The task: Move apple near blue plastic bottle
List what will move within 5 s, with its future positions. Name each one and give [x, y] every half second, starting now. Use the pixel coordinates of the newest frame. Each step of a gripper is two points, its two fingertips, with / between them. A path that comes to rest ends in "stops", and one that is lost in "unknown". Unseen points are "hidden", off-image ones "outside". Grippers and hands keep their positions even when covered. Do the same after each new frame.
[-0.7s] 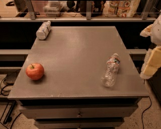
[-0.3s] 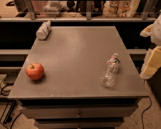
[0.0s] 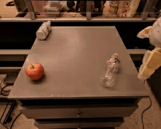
red apple: [35, 72] [35, 72] [35, 72] [35, 72] [35, 72] [35, 72] [35, 72] [35, 72] [35, 72] [35, 72] [32, 74]
white gripper with yellow fingers: [141, 78]/[138, 36] [123, 83]/[119, 43] [110, 85]/[107, 47] [100, 85]/[97, 49] [87, 86]/[85, 51] [72, 86]/[73, 54] [61, 87]/[63, 56] [52, 88]/[54, 57] [43, 88]/[45, 56] [35, 90]/[37, 60] [28, 88]/[30, 66]

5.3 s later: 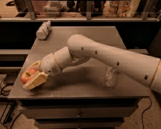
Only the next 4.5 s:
red apple: [30, 77] [38, 67] [46, 56] [53, 47] [57, 44] [61, 39] [61, 34] [60, 31] [57, 30] [56, 34]
white gripper with yellow fingers: [25, 87]/[25, 70] [33, 75]/[33, 60] [41, 63]/[42, 50] [47, 53]/[50, 41] [50, 49]/[54, 38] [53, 43]/[59, 33] [54, 37]/[61, 28] [53, 34]/[59, 26] [51, 33]/[57, 25] [47, 40]/[55, 27]

